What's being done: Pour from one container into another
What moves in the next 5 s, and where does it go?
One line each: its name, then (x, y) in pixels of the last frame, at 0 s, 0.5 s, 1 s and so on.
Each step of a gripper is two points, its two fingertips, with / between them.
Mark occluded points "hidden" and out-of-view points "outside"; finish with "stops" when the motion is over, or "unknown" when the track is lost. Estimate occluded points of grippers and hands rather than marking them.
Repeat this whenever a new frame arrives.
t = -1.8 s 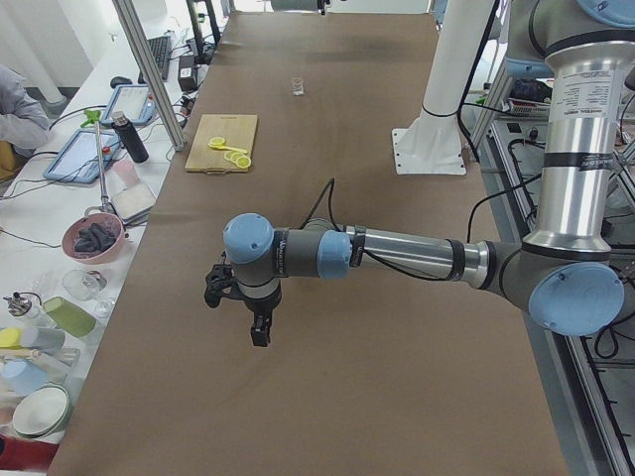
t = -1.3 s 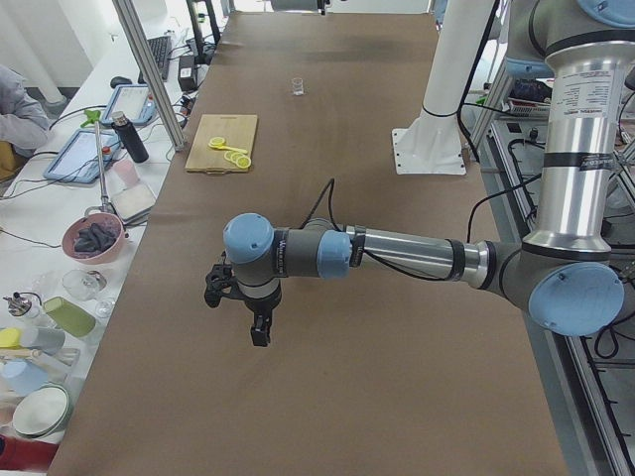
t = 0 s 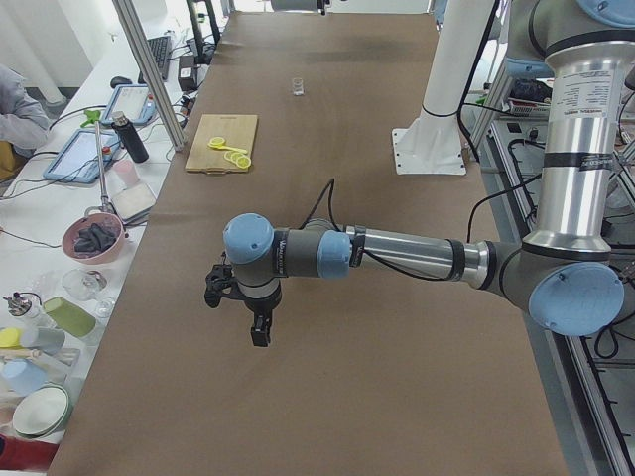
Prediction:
robot's left gripper: (266, 340)/(273, 305) (266, 341)/(273, 305) (266, 340)/(273, 305) (267, 341)/(273, 305) (273, 348)/(278, 312) (276, 350)/(281, 314) (279, 353)/(281, 317) (274, 345)/(277, 309) (270, 341)/(274, 305) (245, 303)/(262, 272) (249, 261)/(272, 237)
robot's right gripper: (326, 19)/(330, 10) (326, 19)/(330, 10) (326, 19)/(330, 10) (326, 20)/(330, 10) (325, 20)/(330, 10) (325, 19)/(330, 10) (322, 19)/(326, 9) (321, 18)/(324, 9) (316, 16)/(319, 8) (300, 17)/(301, 10) (293, 37)/(287, 32)

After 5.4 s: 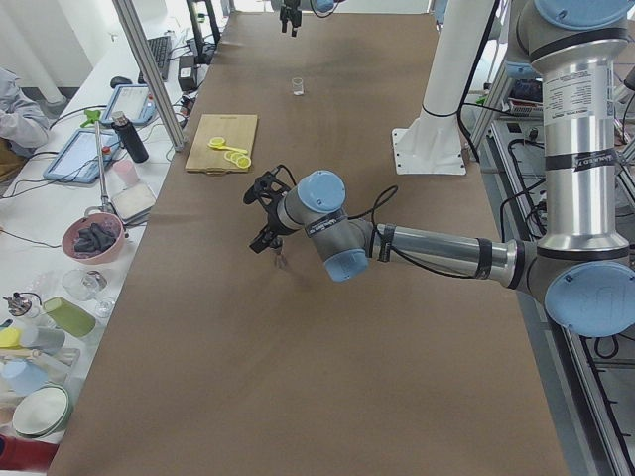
robot's left gripper: (257, 238)/(279, 216) (279, 228)/(301, 212) (293, 232)/(310, 213) (307, 247)/(320, 227) (317, 257)/(326, 234) (314, 265)/(320, 243) (308, 258)/(313, 236) (306, 261)/(308, 238) (304, 265)/(304, 243) (290, 263)/(288, 242) (272, 260)/(269, 239)
robot's right gripper: (297, 43)/(287, 40) (304, 51)/(290, 48) (315, 58)/(298, 55) (312, 66)/(294, 62) (303, 73)/(285, 69) (305, 81)/(287, 79) (308, 82)/(290, 81) (308, 85)/(290, 84) (309, 89)/(291, 88) stops

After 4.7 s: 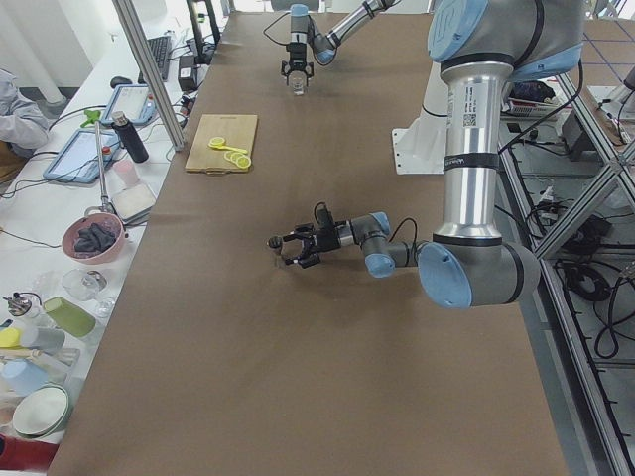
small clear glass cup: (298, 86) (298, 86) (295, 82) (288, 68) (281, 54) (277, 42) (280, 37) (284, 32) stops
steel jigger: (278, 251) (278, 251) (278, 251) (278, 251) (278, 251) (278, 251) (278, 251) (278, 251) (276, 252) (275, 247) (273, 229)
robot's left gripper: (280, 261)/(278, 240) (269, 258)/(266, 237) (269, 256)/(266, 235) (269, 255)/(265, 231) (269, 260)/(264, 237) (270, 263)/(264, 240) (271, 267)/(264, 243) (271, 270)/(265, 247) (268, 265)/(263, 248) (265, 259)/(264, 254) (263, 238)/(262, 234)
robot's right gripper: (309, 91)/(291, 91) (308, 94)/(294, 93) (303, 91)/(293, 91) (295, 81)/(286, 80) (285, 59)/(276, 58) (282, 52)/(271, 50) (286, 46)/(275, 45) (292, 42)/(281, 41) stops

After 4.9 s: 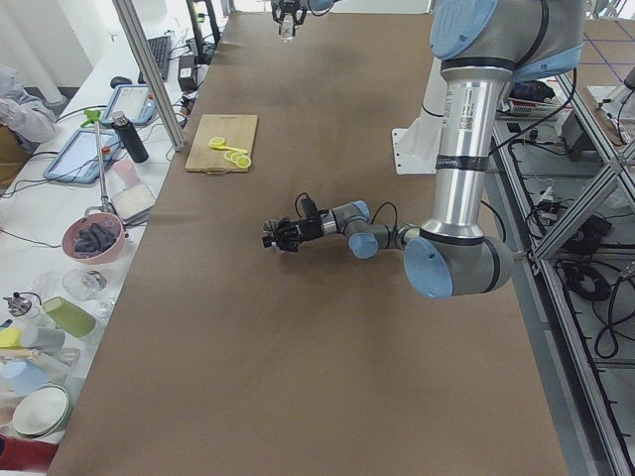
small clear glass cup: (287, 32) (288, 30) (292, 29) (296, 27) (297, 29) (297, 33) (296, 37) (292, 41) (288, 44) stops
steel jigger: (274, 236) (271, 207) (276, 169) (285, 124) (290, 102) (291, 91) (292, 82) stops
robot's left gripper: (264, 247)/(263, 243) (260, 202)/(260, 198) (265, 150)/(266, 148) (277, 115)/(279, 112) (287, 105)/(290, 104) (286, 87)/(290, 86) stops
robot's right gripper: (295, 42)/(284, 40) (296, 41)/(285, 39) (302, 37)/(291, 36) (305, 38)/(293, 37) (305, 42)/(293, 40) (304, 46)/(292, 44) (305, 49)/(293, 48) (306, 54)/(294, 53) (298, 58)/(286, 57) stops

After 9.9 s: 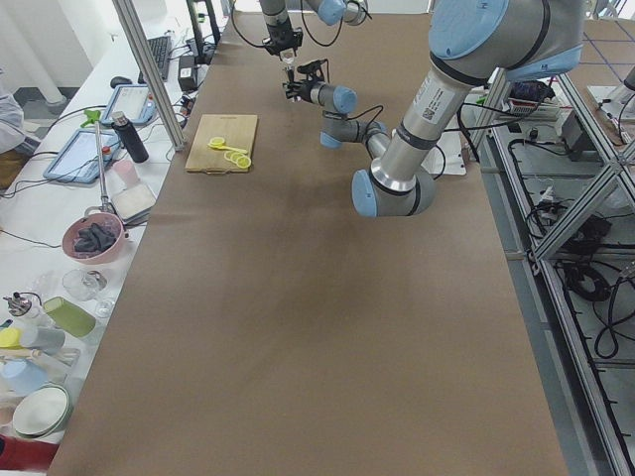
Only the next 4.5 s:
small clear glass cup: (287, 57) (285, 48) (283, 39) (284, 30) (292, 34) (301, 37) (306, 42) (306, 51) (307, 59) (307, 66)
steel jigger: (292, 84) (292, 85) (289, 88) (283, 103) (277, 143) (272, 184) (267, 213) (263, 225) (258, 238) (260, 239)
robot's left gripper: (285, 87)/(289, 85) (285, 87)/(289, 85) (283, 91)/(286, 89) (268, 113)/(271, 112) (263, 155)/(267, 152) (259, 191)/(263, 188) (261, 217)/(265, 214) (254, 232)/(258, 229) (247, 245)/(249, 240) (251, 247)/(252, 242)
robot's right gripper: (297, 60)/(285, 64) (296, 59)/(284, 62) (292, 44)/(280, 46) (295, 39)/(283, 40) (301, 43)/(290, 43) (307, 46)/(296, 45) (314, 53)/(303, 51) (311, 63)/(301, 61) (313, 69)/(303, 67) (313, 77)/(304, 76)

